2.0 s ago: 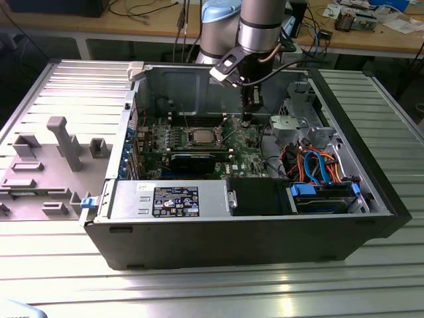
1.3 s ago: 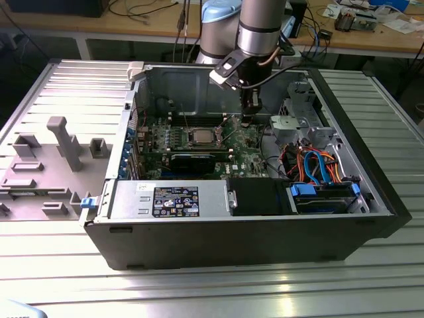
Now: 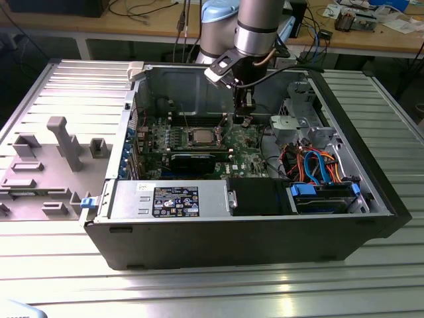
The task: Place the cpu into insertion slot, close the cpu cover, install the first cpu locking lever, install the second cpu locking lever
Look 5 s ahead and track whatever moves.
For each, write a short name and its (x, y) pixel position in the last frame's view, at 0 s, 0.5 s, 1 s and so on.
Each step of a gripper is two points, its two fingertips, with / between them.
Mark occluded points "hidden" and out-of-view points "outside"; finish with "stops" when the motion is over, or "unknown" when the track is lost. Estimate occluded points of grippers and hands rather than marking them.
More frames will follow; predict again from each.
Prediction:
metal CPU socket cover: (221, 128) (221, 127) (220, 127) (219, 127) (210, 133) (204, 136) stops
metal CPU locking lever: (226, 134) (224, 134) (223, 134) (221, 133) (219, 133) stops
gripper: (237, 123)/(237, 123) (235, 123)/(235, 123) (231, 123)/(231, 123) (226, 123)/(226, 123) (218, 124)/(218, 124) (217, 125)/(217, 125) (217, 127)/(217, 127) (217, 128)/(217, 128) stops

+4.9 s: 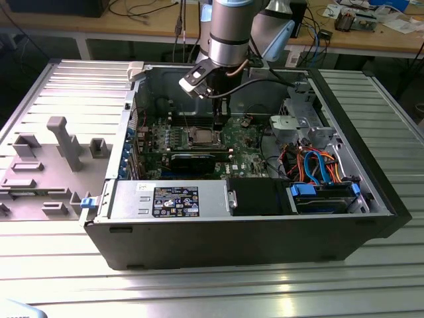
metal CPU locking lever: (217, 133) (217, 133) (217, 133) (217, 133) (215, 134) (213, 135) (212, 135) (211, 135) (210, 136) stops
gripper: (217, 130)/(217, 130) (216, 131)/(216, 131) (216, 132)/(216, 132) (216, 133)/(216, 133) (212, 133)/(212, 133) (209, 134)/(209, 134) (207, 135)/(207, 135) (206, 136)/(206, 136) stops

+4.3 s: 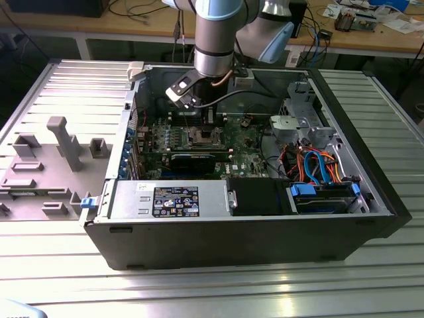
gripper: (205, 137)/(205, 137) (204, 138)/(204, 137) (204, 136)/(204, 135) (197, 135)/(196, 135) (195, 137)/(195, 137) (197, 137)/(197, 137) (201, 133)/(201, 133) (203, 127)/(203, 127) stops

